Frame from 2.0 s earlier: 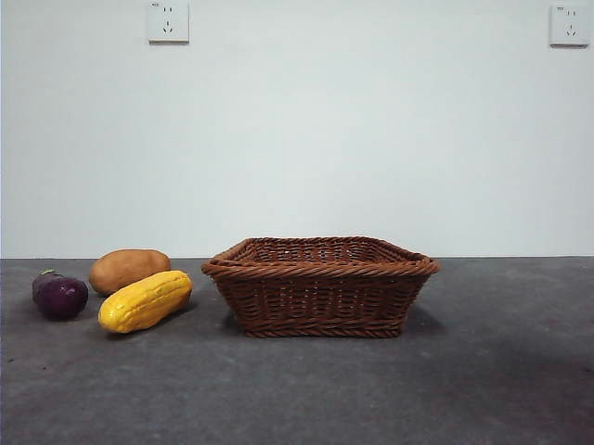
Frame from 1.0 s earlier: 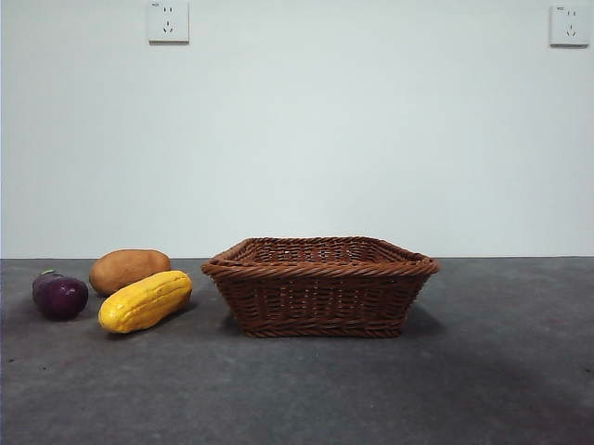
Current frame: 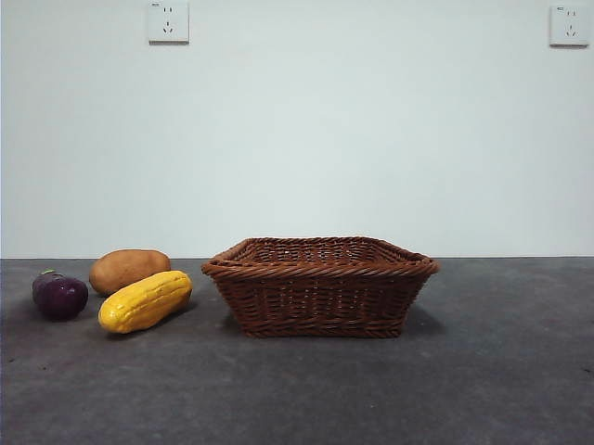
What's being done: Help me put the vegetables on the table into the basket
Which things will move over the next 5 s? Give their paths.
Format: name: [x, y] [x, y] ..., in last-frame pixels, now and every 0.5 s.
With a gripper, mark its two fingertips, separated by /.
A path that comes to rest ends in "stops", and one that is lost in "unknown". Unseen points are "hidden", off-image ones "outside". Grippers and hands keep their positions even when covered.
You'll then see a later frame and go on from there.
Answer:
brown wicker basket: [320, 286] [320, 286] [320, 286] [320, 286] [320, 286] [317, 285] [334, 286] [391, 137] [438, 82] [446, 79] [455, 84]
left gripper: outside outside outside outside outside outside outside [0, 83]/[48, 60] [91, 176]/[160, 155] [118, 278]/[189, 274] [132, 295]/[179, 301]
right gripper: outside outside outside [488, 54]/[559, 118] [403, 185]/[474, 221] [373, 252]/[415, 261] [378, 259]/[393, 257] [418, 101]/[432, 96] [462, 34]/[477, 30] [469, 32]/[484, 29] [476, 38]/[490, 35]

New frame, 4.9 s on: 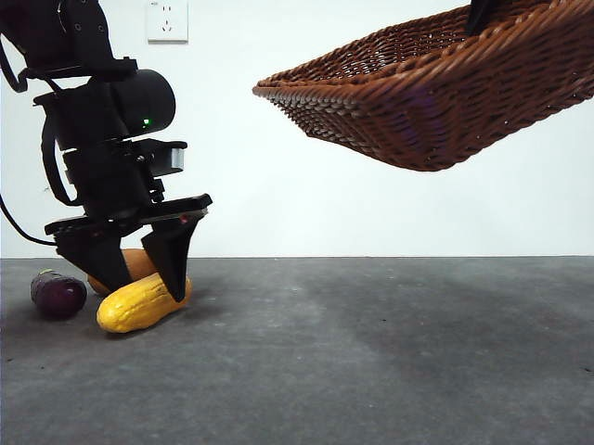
brown wicker basket: [447, 80] [482, 103] [445, 176] [401, 220] [377, 219] [372, 212] [372, 211] [404, 149] [405, 142] stops
yellow corn cob: [145, 301] [152, 301] [168, 183] [211, 130] [249, 204] [255, 200] [254, 199] [307, 139] [309, 123] stops
left gripper: [129, 295]/[179, 300] [142, 293]/[179, 300] [163, 179]/[196, 181] [210, 127]/[241, 128] [251, 197]/[278, 203] [245, 180]/[299, 165] [153, 91]/[205, 73] [86, 152]/[147, 152] [105, 196]/[139, 204] [124, 263]/[143, 270] [128, 268]/[143, 274]
right gripper: [469, 35]/[484, 32] [501, 52]/[515, 48] [457, 124]/[471, 117] [410, 165]/[425, 157] [385, 157]/[400, 149] [382, 156]/[398, 147] [383, 156]/[399, 147] [421, 110]/[436, 103] [423, 98]/[438, 92] stops

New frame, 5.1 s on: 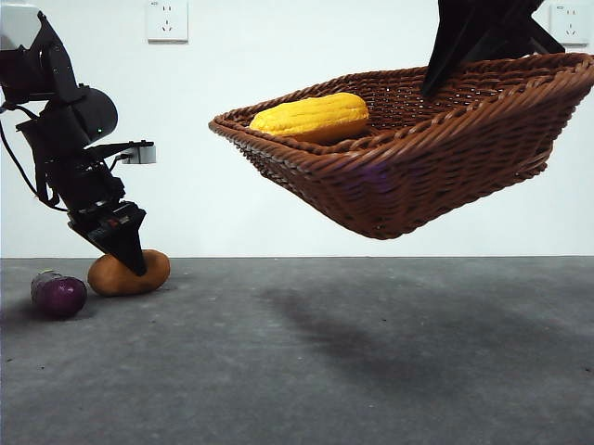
brown wicker basket: [403, 142] [407, 147] [381, 196] [359, 189] [356, 189] [356, 189] [356, 190] [357, 193] [360, 199] [357, 199] [358, 205]
yellow corn cob: [309, 119] [314, 127] [287, 178] [268, 169] [267, 168] [266, 167] [267, 166] [269, 166] [273, 170] [271, 167] [276, 174]
brown potato: [129, 273] [145, 145] [203, 21] [271, 102] [315, 159] [288, 173] [288, 174] [292, 178] [300, 186] [298, 186] [298, 194]
purple eggplant: [59, 295] [59, 295] [59, 295] [59, 295] [59, 295] [59, 295] [59, 295] [59, 295] [59, 295] [54, 295] [122, 171]
left gripper: [129, 268]/[143, 274] [122, 139]/[160, 135] [180, 4]/[221, 4] [246, 91]/[291, 85] [285, 152]/[346, 139] [249, 126]/[317, 95] [76, 40]/[152, 31] [5, 173]/[93, 171] [5, 288]/[95, 289] [42, 284]/[77, 286] [103, 163]/[138, 163]
right gripper: [425, 95]/[440, 90] [428, 99]/[443, 94] [399, 150]/[413, 143] [381, 145]/[395, 138] [379, 143]/[394, 136] [379, 142]/[394, 135] [378, 142]/[393, 136] [379, 143]/[394, 137] [382, 145]/[397, 138] [381, 144]/[395, 137] [382, 150]/[396, 144]

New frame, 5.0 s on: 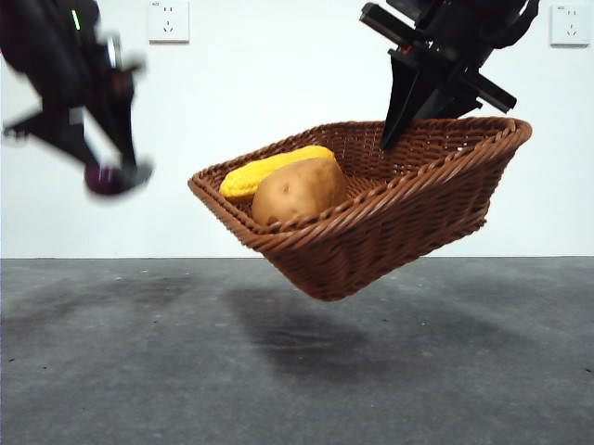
brown wicker basket: [360, 204] [322, 224] [314, 230] [315, 229] [311, 227] [357, 182] [482, 180] [504, 259] [503, 294] stops
yellow corn cob: [278, 173] [250, 192] [244, 196] [244, 195] [240, 194] [280, 159] [404, 170] [430, 224] [437, 258] stops
brown potato: [300, 193] [260, 212] [251, 217] [250, 216] [238, 214] [277, 170] [407, 177] [438, 253] [440, 272] stops
purple eggplant: [116, 177] [247, 40] [320, 96] [327, 164] [310, 210] hidden hidden [507, 258] [507, 295] [508, 300] [508, 300]
left gripper: [97, 168]/[133, 169] [221, 54]/[250, 31] [293, 100]/[328, 67] [294, 145]/[333, 109] [254, 113]/[313, 42] outside outside outside outside outside outside
right gripper: [383, 149]/[397, 143] [355, 169]/[368, 163] [347, 174]/[361, 169] [348, 174]/[362, 168] [345, 173]/[359, 167] [384, 138]/[398, 133] [508, 142]/[522, 138] [534, 211]/[548, 208] [543, 266]/[557, 263] [527, 272]/[583, 270] [541, 149]/[585, 170]

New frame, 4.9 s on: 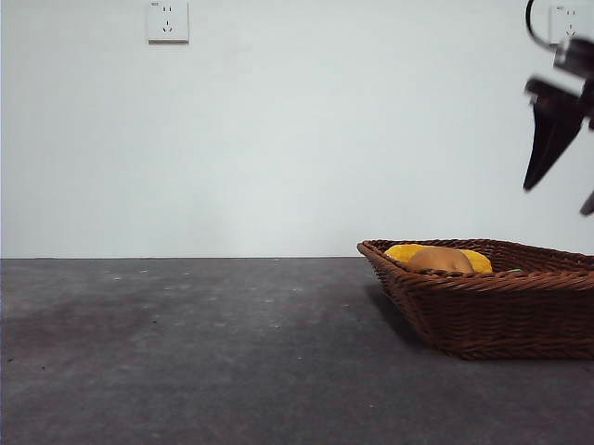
right gripper: [526, 189]/[584, 214] [575, 51]/[587, 63] outside outside outside outside [591, 84]/[592, 100] [578, 75]/[592, 92] [573, 71]/[592, 88] outside outside

